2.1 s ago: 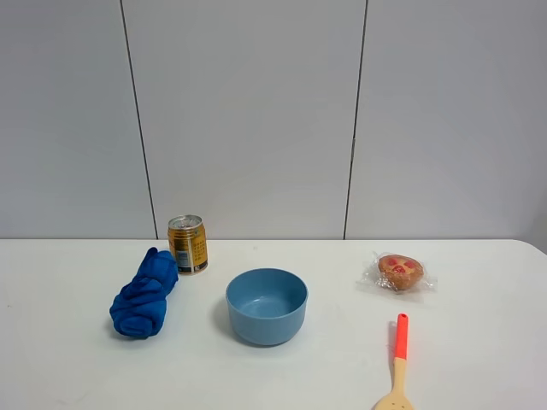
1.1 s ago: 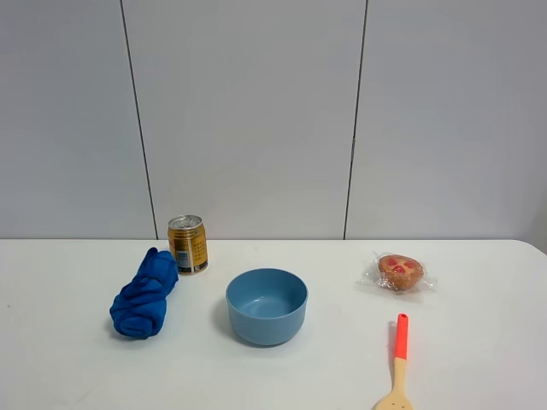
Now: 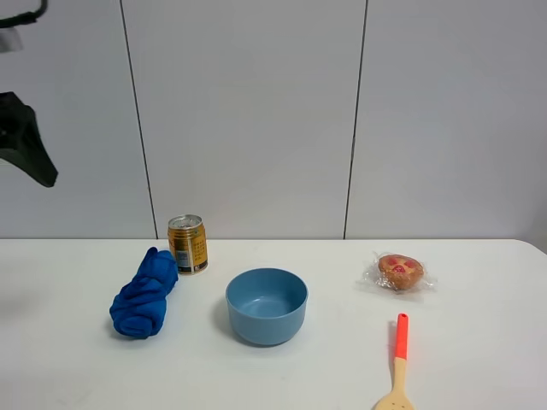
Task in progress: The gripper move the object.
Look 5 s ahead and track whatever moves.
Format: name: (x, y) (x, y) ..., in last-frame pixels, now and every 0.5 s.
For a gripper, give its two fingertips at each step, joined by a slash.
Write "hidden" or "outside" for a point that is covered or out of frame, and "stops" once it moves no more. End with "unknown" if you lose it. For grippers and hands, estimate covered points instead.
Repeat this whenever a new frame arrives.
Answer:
rolled blue cloth: (144, 294) (144, 294) (144, 294) (144, 294) (144, 294) (144, 294) (151, 279) (179, 218) (206, 157) (250, 141) (287, 180)
black robot gripper: (0, 182)/(50, 185) (50, 217)/(110, 218) (101, 252)/(169, 250) (112, 274)/(176, 274) (122, 290)/(183, 291) (131, 290)/(188, 292) (137, 285)/(187, 291) (167, 225)/(210, 234) (197, 165)/(232, 178) (243, 152)/(265, 167) (283, 191)/(296, 207)

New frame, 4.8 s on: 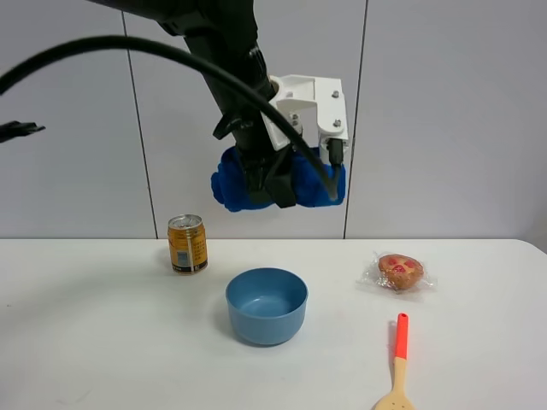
rolled blue cloth: (278, 179) (301, 182) (298, 203) (288, 225) (279, 231) (274, 241) (272, 255) stops
black robot gripper: (274, 190)/(287, 206) (296, 193)/(309, 208) (294, 213)/(304, 225) (285, 232)/(292, 244) (277, 239)/(283, 249) (272, 249)/(277, 259) (271, 260)/(276, 270) (254, 200)/(273, 217) (234, 126)/(269, 151) (193, 78)/(239, 110) (116, 115)/(163, 146)

